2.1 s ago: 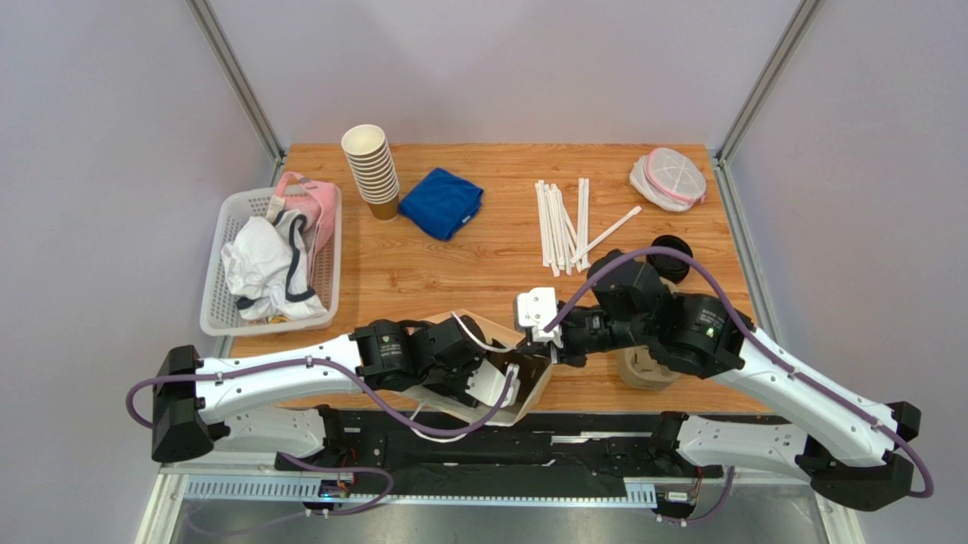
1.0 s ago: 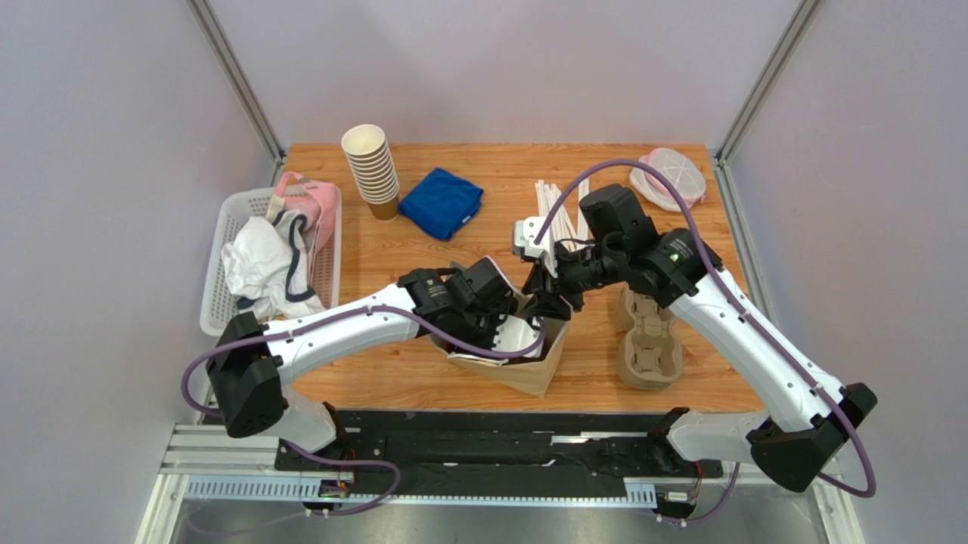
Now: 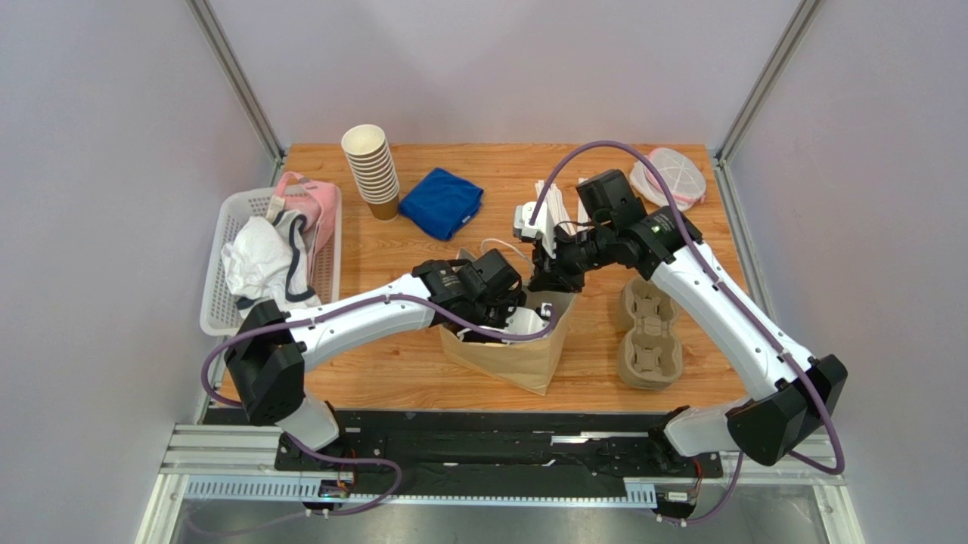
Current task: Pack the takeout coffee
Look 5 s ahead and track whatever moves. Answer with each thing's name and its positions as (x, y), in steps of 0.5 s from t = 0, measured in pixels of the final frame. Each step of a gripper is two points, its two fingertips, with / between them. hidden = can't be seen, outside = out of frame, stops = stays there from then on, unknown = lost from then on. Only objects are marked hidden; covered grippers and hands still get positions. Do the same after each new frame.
brown paper bag: (507, 329) (501, 325) (498, 325) (495, 325) (491, 339) (495, 332) (492, 321) (491, 311) (491, 304) stops
robot's left gripper: (492, 318)/(485, 351) (485, 311)/(478, 345) (481, 306)/(474, 342) (480, 300)/(471, 341) (481, 292)/(471, 336) (480, 275)/(473, 320) (468, 264)/(468, 307) (461, 249)/(467, 290) (432, 203)/(452, 243) (388, 177)/(423, 209) (357, 167)/(399, 187)
robot's right gripper: (529, 288)/(530, 286) (525, 277)/(525, 277) (524, 275)/(524, 275) (523, 275)/(523, 275) (522, 273)/(522, 273) (520, 266)/(520, 266) (514, 258)/(514, 258) (511, 256)/(511, 256) (501, 251)/(501, 250) (491, 240)/(494, 212) (485, 217)/(496, 173)

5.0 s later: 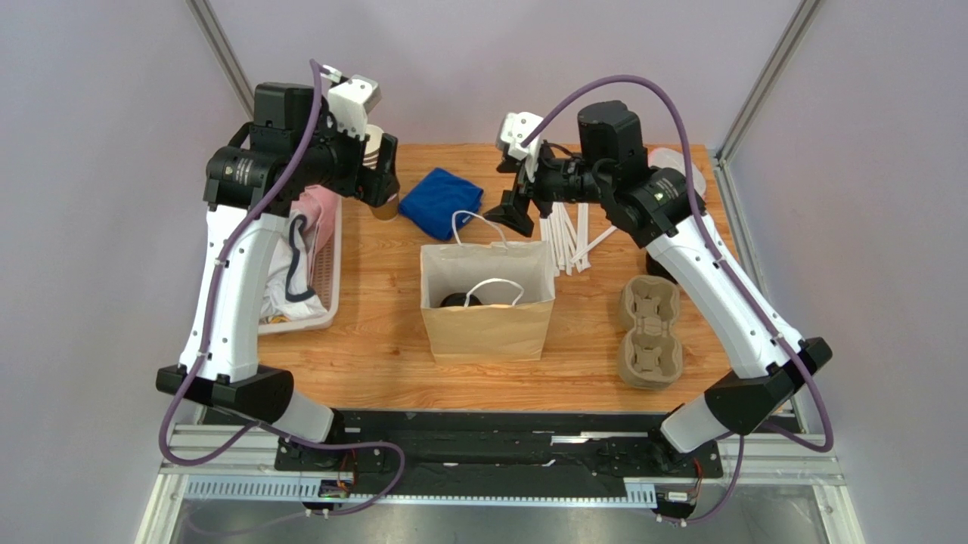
white wrapped straw: (605, 234) (605, 234) (605, 234) (605, 234) (605, 234) (606, 224) (590, 145) (538, 163) (496, 218) (495, 265) (498, 280)
robot's left gripper: (355, 167)/(398, 185) (338, 158)/(381, 169) (333, 160)/(376, 168) (332, 166)/(375, 172) (333, 170)/(375, 176) (333, 171)/(375, 178) (330, 168)/(372, 176) (314, 156)/(360, 164) (315, 168)/(361, 176) (324, 179)/(368, 187) (330, 186)/(373, 193)
robot's right gripper: (485, 214)/(498, 169) (567, 109)/(604, 92) (627, 193)/(648, 197) (616, 216)/(636, 222) (613, 225)/(626, 229) (615, 227)/(615, 227) (603, 106)/(603, 106) (534, 142)/(534, 142) (483, 208)/(483, 208) (481, 256)/(481, 256) (485, 284)/(485, 268)

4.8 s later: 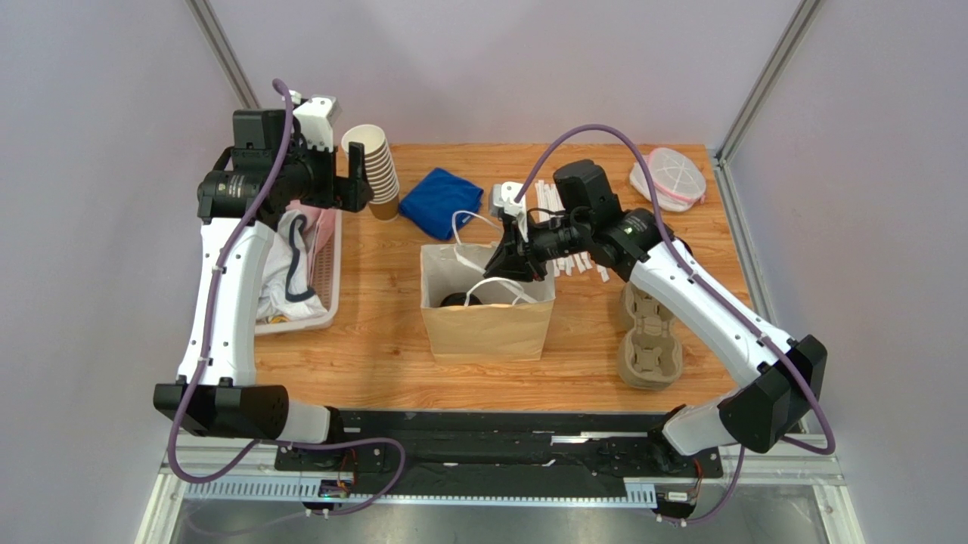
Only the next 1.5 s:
robot's left gripper: (328, 186)/(371, 193) (334, 190)/(376, 198) (345, 187)/(383, 199) (351, 198)/(387, 207)
robot's right gripper: (485, 276)/(485, 272) (484, 272)/(486, 253) (501, 192)/(521, 153) (613, 166)/(649, 165)

